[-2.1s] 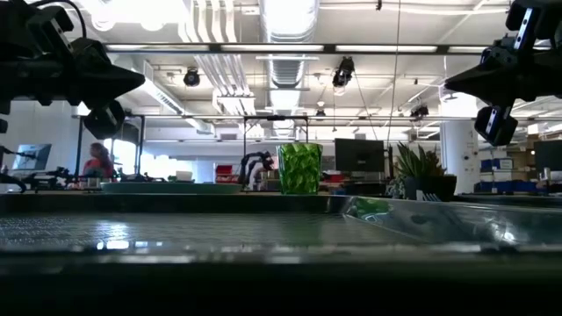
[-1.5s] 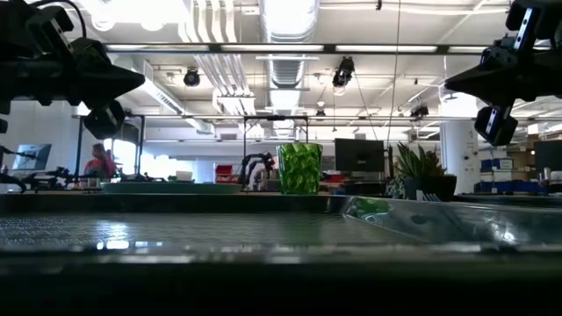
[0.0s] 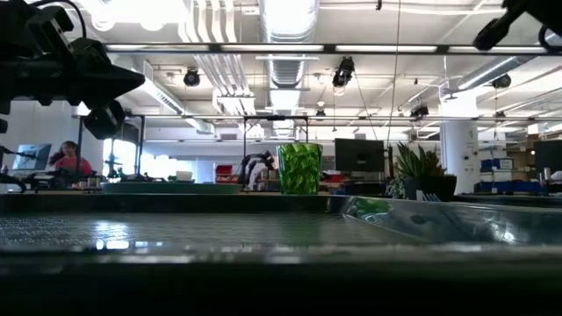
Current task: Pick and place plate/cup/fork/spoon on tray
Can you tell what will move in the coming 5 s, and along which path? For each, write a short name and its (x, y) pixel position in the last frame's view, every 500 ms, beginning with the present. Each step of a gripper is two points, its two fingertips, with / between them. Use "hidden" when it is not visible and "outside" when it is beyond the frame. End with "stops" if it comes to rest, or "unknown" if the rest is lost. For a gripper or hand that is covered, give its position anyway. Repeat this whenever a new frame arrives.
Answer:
robot's left gripper: (139, 84)/(139, 84) (140, 80)/(140, 80) (143, 56)/(143, 56) outside outside outside outside outside stops
robot's right gripper: outside (461, 20)/(461, 20) (457, 20)/(457, 20) (455, 9)/(455, 10) outside (411, 28)/(414, 37) (433, 69)/(438, 75) (472, 96)/(479, 100) (498, 145)/(506, 153) (489, 191)/(498, 198) (466, 221)/(480, 228)

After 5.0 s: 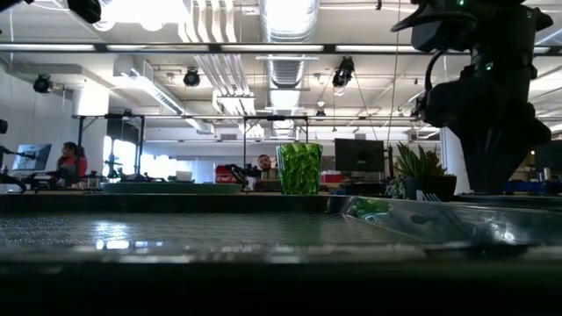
iridescent metal fork: (458, 204) (458, 204) (458, 204) (458, 204) (458, 204) hidden (371, 105) (345, 103) (317, 138) (390, 172) (373, 211)
robot's right gripper: (466, 221)/(480, 228) (444, 220)/(459, 226) (447, 233)/(464, 237) (452, 259)/(471, 260) (452, 260)/(460, 261) (448, 254)/(448, 254) (373, 150)/(373, 150) (334, 132)/(335, 132) (285, 173)/(285, 174) (342, 208)/(342, 209) (355, 257)/(356, 257)

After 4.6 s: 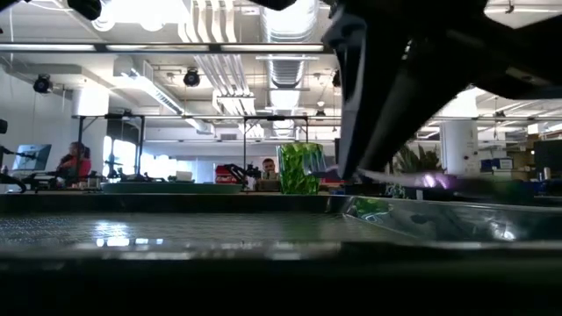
iridescent metal fork: (409, 179) (371, 212) (363, 221) (360, 222) stops
robot's right gripper: (345, 220)/(346, 220) (356, 259)/(356, 260) (340, 257)/(351, 262) (348, 218)/(376, 228) (508, 141)/(530, 144) outside outside outside outside outside outside

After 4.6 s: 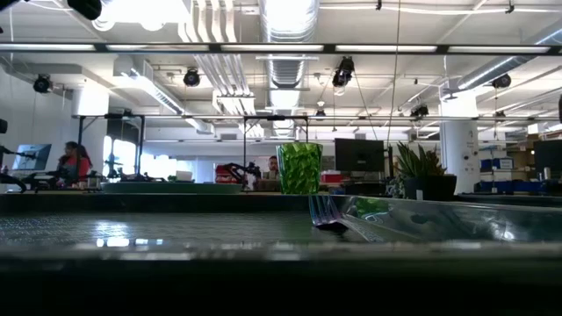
silver spoon: hidden (551, 191) (416, 112) (312, 82) (265, 117) (254, 137) (280, 168) (285, 203) (279, 220) (273, 222) (271, 222)
robot's right gripper: outside outside (422, 115)/(422, 115) (288, 85)/(288, 85) (236, 133)/(236, 133) (230, 144)/(230, 144) (255, 201)/(255, 201) (263, 236)/(263, 236) (263, 245)/(265, 248) (249, 228)/(268, 243) (292, 179)/(297, 182)

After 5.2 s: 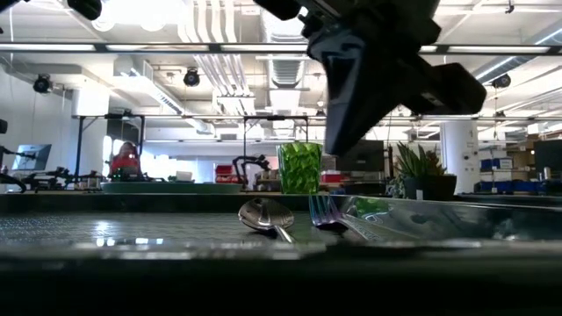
iridescent metal fork: (358, 223) (358, 223) (379, 219) (474, 218) (510, 217) (512, 217) (512, 217) (515, 217) (524, 217) (534, 217) (537, 217)
silver spoon: (271, 222) (271, 222) (314, 219) (429, 219) (482, 219) (485, 219) (485, 219) (488, 219) (501, 220) (513, 220) (518, 220)
metal tray: (263, 241) (263, 241) (270, 237) (283, 236) (290, 239) (291, 240) (291, 240) (291, 240) (293, 241) stops
robot's left gripper: outside outside outside outside outside outside outside outside outside outside (138, 33)/(127, 11)
robot's right gripper: (324, 178)/(324, 178) (364, 226)/(364, 226) (413, 257)/(413, 257) (512, 268)/(512, 268) outside (506, 204)/(506, 204) (511, 244)/(511, 244) outside outside (465, 161)/(465, 161) (376, 0)/(376, 0)

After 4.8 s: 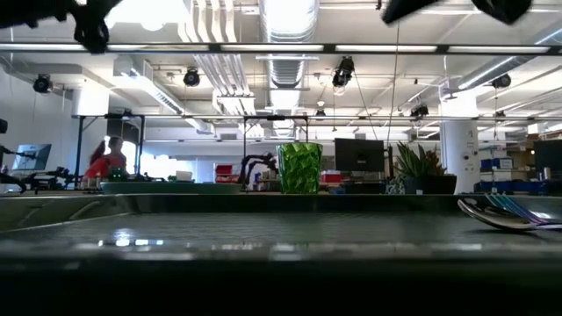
teal plate: (171, 189) (171, 189) (171, 189) (171, 189) (171, 189) (172, 186) (162, 183) (162, 165) (178, 144) (227, 116) (258, 97)
robot's left gripper: outside (136, 88)/(129, 71) (134, 143)/(130, 134) (149, 157)/(145, 148) (143, 181)/(135, 179) (131, 207)/(119, 211) (135, 193)/(135, 193) (146, 162)/(146, 162) (148, 109)/(148, 109) (184, 81)/(184, 81) (240, 32)/(240, 32)
robot's right gripper: (393, 53)/(393, 53) outside outside outside outside outside outside outside outside outside outside

